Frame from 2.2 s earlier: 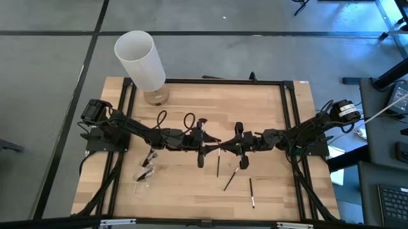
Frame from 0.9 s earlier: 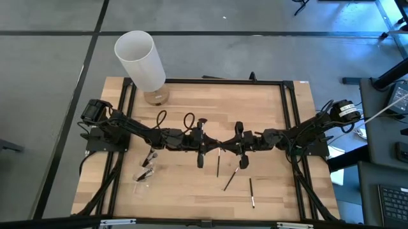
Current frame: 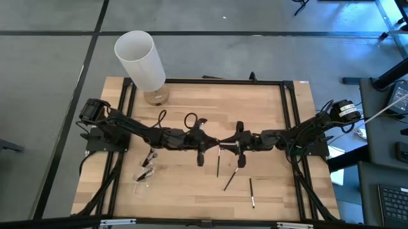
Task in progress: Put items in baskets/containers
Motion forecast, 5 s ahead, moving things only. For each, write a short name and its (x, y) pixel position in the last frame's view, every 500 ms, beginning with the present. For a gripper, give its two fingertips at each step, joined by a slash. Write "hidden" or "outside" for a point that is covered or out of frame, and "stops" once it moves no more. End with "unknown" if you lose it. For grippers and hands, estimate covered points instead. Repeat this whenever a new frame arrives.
small black makeup brush: (218, 142) (187, 156) (156, 170) (144, 175) stops
thin pointed makeup brush: hidden hidden (198, 137) (198, 137) (198, 137) (198, 137) (198, 137) (198, 137) (196, 137) (189, 137) (178, 132)
robot's left gripper: (220, 141)/(220, 142) (195, 141)/(195, 142) (169, 156)/(170, 157) (155, 161)/(156, 163) (150, 170)/(151, 172) (168, 145)/(170, 148) (206, 125)/(209, 127) (206, 130)/(208, 131) (202, 127)/(205, 128) (202, 127)/(202, 128) (205, 122)/(206, 122)
robot's right gripper: (220, 145)/(220, 142) (221, 138)/(224, 130) (224, 136)/(228, 128) (224, 136)/(228, 128) (224, 136)/(228, 128) (224, 136)/(228, 128) (238, 122)/(242, 113) (270, 107)/(276, 101) stops

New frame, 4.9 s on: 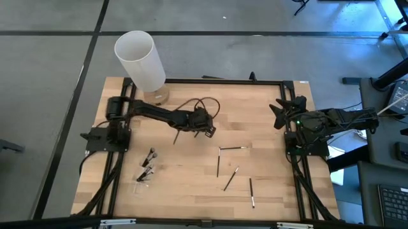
fan makeup brush: (201, 125) (189, 135) (168, 151) (161, 161) (155, 166) (152, 169) stops
thin pointed makeup brush: (178, 132) hidden (158, 128) (151, 127) (145, 127) (140, 128) stops
robot's left gripper: (205, 123)/(206, 123) (189, 138)/(189, 138) (167, 152)/(168, 154) (160, 161)/(161, 162) (153, 168)/(153, 169) (152, 168)/(153, 169) (151, 166)/(153, 170) (153, 144)/(158, 148) (139, 121)/(145, 123) (142, 124)/(147, 127) (136, 124)/(141, 126)
robot's right gripper: (268, 106)/(275, 100) (267, 108)/(273, 102) (263, 110)/(269, 105) stops

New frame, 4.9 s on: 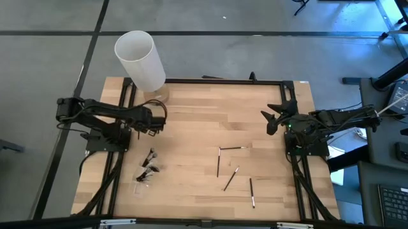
thin pointed makeup brush: (139, 127) (139, 127) (139, 127) (139, 127) (139, 128) (138, 128) (138, 129) (149, 134) (162, 144) (160, 163) (148, 183)
robot's left gripper: (136, 124)/(141, 126) (141, 120)/(146, 122) (139, 119)/(144, 121) (138, 118)/(143, 120) (137, 122)/(142, 124) (137, 127)/(140, 128) (140, 128)/(141, 128) (150, 131)/(151, 132) (170, 137)/(170, 138) (164, 162)/(165, 163) (151, 182)/(152, 183)

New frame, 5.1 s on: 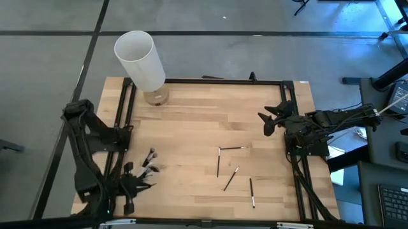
robot's left gripper: (151, 186)/(151, 187) (144, 186)/(145, 187) (144, 184)/(144, 187) (147, 169)/(150, 174) (181, 137)/(185, 141) (220, 150)/(224, 154) (219, 150)/(223, 154) (219, 150)/(222, 154) (218, 152)/(222, 155) (207, 152)/(211, 155) (223, 144)/(225, 148)
robot's right gripper: (258, 114)/(264, 108) (257, 114)/(263, 108) (256, 115)/(262, 109) (255, 114)/(261, 109) (253, 117)/(258, 110) (259, 117)/(265, 110) (259, 117)/(265, 110) (258, 117)/(264, 111) (252, 122)/(258, 115) stops

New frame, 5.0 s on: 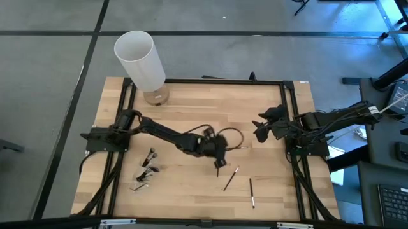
light-tipped makeup brush: (234, 148) (234, 148) (233, 147) (232, 146) (231, 142) (227, 130) (221, 128) (217, 128) stops
robot's left gripper: (223, 144)/(225, 148) (245, 143)/(245, 146) (241, 146)/(241, 149) (238, 145)/(238, 147) (237, 140)/(237, 141) (230, 122)/(230, 122) (218, 122)/(218, 122) (218, 126)/(219, 127) (220, 129)/(220, 130) stops
robot's right gripper: (253, 122)/(259, 115) (256, 121)/(261, 114) (257, 120)/(263, 113) (257, 120)/(263, 113) (257, 119)/(263, 112) (258, 111)/(265, 106) (242, 124)/(242, 117) (230, 131)/(229, 125) (221, 131)/(220, 125) stops

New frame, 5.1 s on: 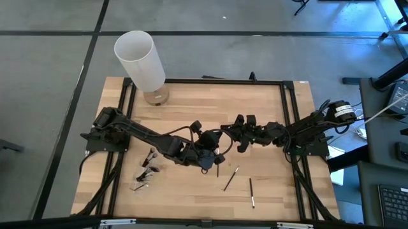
light-tipped makeup brush: (217, 131) (215, 132) (200, 166) (187, 193) hidden (139, 213) (139, 213) (138, 214) hidden hidden hidden
robot's left gripper: (221, 131)/(222, 132) (219, 129)/(223, 133) (215, 142)/(217, 149) (185, 191)/(184, 197) (175, 203)/(172, 209) (178, 183)/(176, 189) (165, 198)/(164, 205) (142, 221)/(147, 226) (136, 217)/(141, 221) stops
robot's right gripper: (221, 129)/(221, 127) (220, 128)/(220, 126) (219, 128)/(220, 126) (230, 127)/(230, 126) (233, 127)/(234, 125) (233, 126)/(233, 125) (233, 127)/(234, 125) (233, 127)/(233, 125) (232, 119)/(233, 118) stops

